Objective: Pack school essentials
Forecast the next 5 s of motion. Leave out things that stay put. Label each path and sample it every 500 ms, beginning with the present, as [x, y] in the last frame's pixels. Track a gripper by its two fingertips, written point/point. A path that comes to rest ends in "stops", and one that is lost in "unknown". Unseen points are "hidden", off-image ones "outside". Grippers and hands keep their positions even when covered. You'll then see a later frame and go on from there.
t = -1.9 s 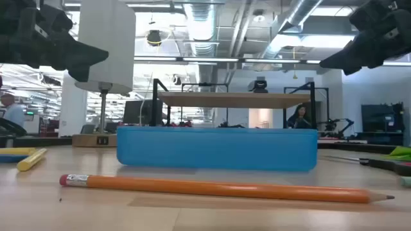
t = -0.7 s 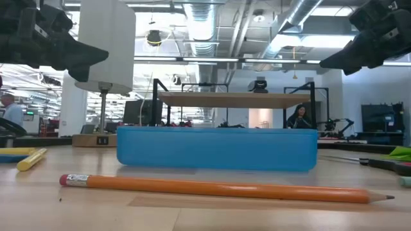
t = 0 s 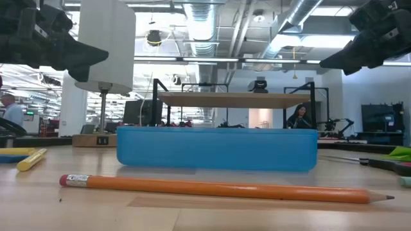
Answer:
robot's left gripper: [107, 57]/[107, 57] [107, 57]/[107, 57] [107, 57]/[107, 57] [109, 53]/[109, 53] [111, 43]/[111, 43] [115, 70]/[115, 70] [111, 90]/[110, 84] [95, 99]/[94, 94] [95, 94]/[91, 88] [90, 115]/[78, 111] [75, 137]/[46, 139]

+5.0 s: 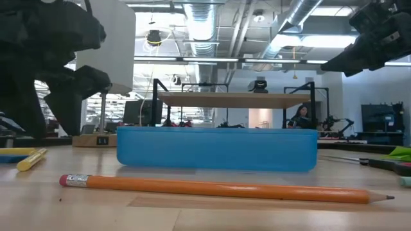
yellow marker: [32, 159] [24, 161] [21, 161] [57, 136] [147, 86] [197, 100] [202, 106] [200, 106] hidden hidden hidden
robot's left gripper: [75, 137]/[46, 139] [45, 169]/[5, 176] [28, 173]/[24, 174] [78, 137]/[77, 137] [172, 72]/[172, 72] [218, 100]/[218, 100] [220, 102]/[219, 102] [221, 102]/[218, 101] [177, 38]/[172, 34] [118, 64]/[112, 60] [71, 99]/[66, 96]
robot's right gripper: [322, 67]/[321, 68] [323, 70]/[322, 71] [323, 70]/[322, 71] [323, 70]/[322, 71] [323, 71]/[322, 72] [324, 73]/[323, 74] [324, 73]/[323, 74] [324, 73]/[323, 74] [325, 75]/[324, 76] [326, 76]/[324, 77] [327, 80]/[326, 80]

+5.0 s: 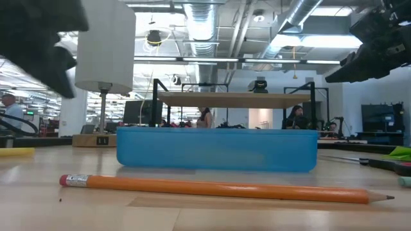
robot's left gripper: [71, 99]/[66, 96] [36, 109]/[29, 107] [22, 133]/[16, 134] [93, 90]/[90, 89] [145, 42]/[141, 40] [150, 37]/[150, 37] [149, 28]/[149, 28] [149, 28]/[149, 28] [153, 33]/[153, 33] [152, 30]/[152, 30] [155, 34]/[155, 34]
robot's right gripper: [327, 80]/[326, 80] [327, 80]/[326, 81] [327, 80]/[326, 81] [327, 80]/[326, 81] [327, 80]/[326, 81] [327, 80]/[326, 81] [322, 82]/[321, 82] [317, 75]/[317, 75] [309, 39]/[308, 41] [309, 10]/[307, 14] [314, 29]/[312, 33]

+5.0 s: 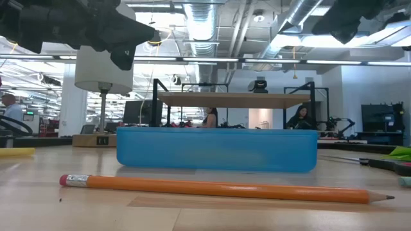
green-topped packet: [401, 154] [401, 154] [401, 154] [401, 154] [403, 154] [398, 153] [361, 126] [325, 99] [288, 72] [266, 105] [254, 129]
robot's left gripper: [155, 34]/[155, 34] [158, 41]/[155, 35] [157, 46]/[154, 39] [157, 47]/[153, 40] [156, 51]/[152, 45] stops
robot's right gripper: [314, 29]/[312, 33] [336, 69]/[335, 71] [377, 103]/[372, 105] outside outside outside outside [406, 101]/[406, 101] [305, 64]/[305, 64] [265, 83]/[265, 83] [271, 111]/[266, 110]

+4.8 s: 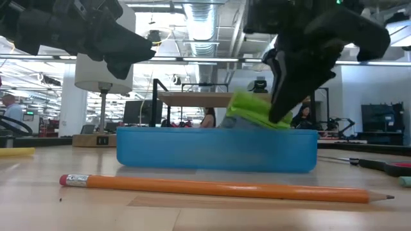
green-topped packet: [253, 124] [254, 136] [256, 147] [257, 154] stops
mint green pencil: [406, 182] [406, 182] [406, 182] [406, 182] [406, 181] [406, 180] [401, 178] [405, 167] [404, 155] [392, 136] [354, 95]
robot's right gripper: [270, 119]/[268, 118] [292, 95]/[283, 96] [408, 89]/[376, 98] outside outside outside outside outside outside outside [367, 97]/[367, 97]

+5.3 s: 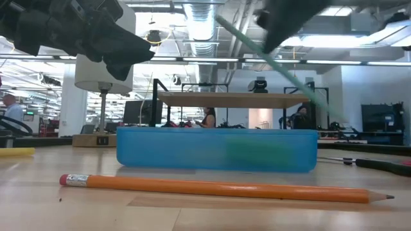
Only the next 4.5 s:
mint green pencil: [281, 69] [236, 105] hidden hidden hidden hidden hidden hidden hidden hidden
orange pencil: [225, 189] [225, 189] [225, 189] [225, 189] [225, 189] [226, 189] [242, 189] [227, 191] [209, 175] [205, 149]
robot's right gripper: [263, 54]/[263, 54] [215, 82]/[215, 82] [203, 81]/[202, 85] [220, 50]/[214, 66] outside/[245, 25] [335, 119]/[282, 136] [341, 218]/[302, 204] [328, 214]/[322, 211] [307, 185]/[307, 185] [282, 136]/[282, 136]

